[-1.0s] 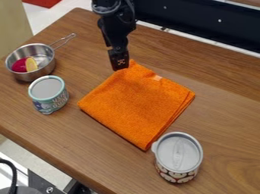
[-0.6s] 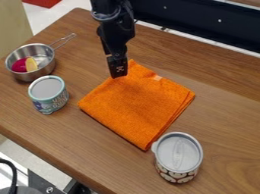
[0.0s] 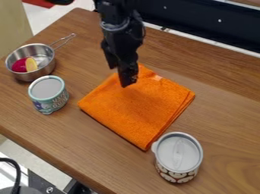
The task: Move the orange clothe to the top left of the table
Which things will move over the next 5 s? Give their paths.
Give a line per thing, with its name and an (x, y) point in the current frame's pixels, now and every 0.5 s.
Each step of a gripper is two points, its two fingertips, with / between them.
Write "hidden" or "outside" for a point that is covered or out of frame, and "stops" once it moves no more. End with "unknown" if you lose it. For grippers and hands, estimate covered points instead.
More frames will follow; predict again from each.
orange folded cloth: (137, 104) (137, 104) (137, 104) (139, 101) (147, 90) (151, 79) (154, 69) (146, 62) (114, 57) (115, 55) (115, 54)
black robot gripper: (129, 85)/(113, 68) (131, 86)/(126, 82) (137, 102)/(134, 100) (141, 107)/(138, 106) (150, 95)/(146, 94) (156, 84)/(153, 83) (158, 74)/(155, 72) (148, 66)/(145, 65) (116, 60)/(113, 59) (118, 58)/(114, 57) (119, 57)/(112, 54)

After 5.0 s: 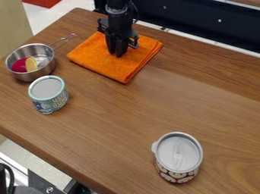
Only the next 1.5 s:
black robot gripper: (119, 57)/(112, 54) (129, 54)/(110, 46) (132, 49)/(111, 40) (132, 43)/(110, 34)

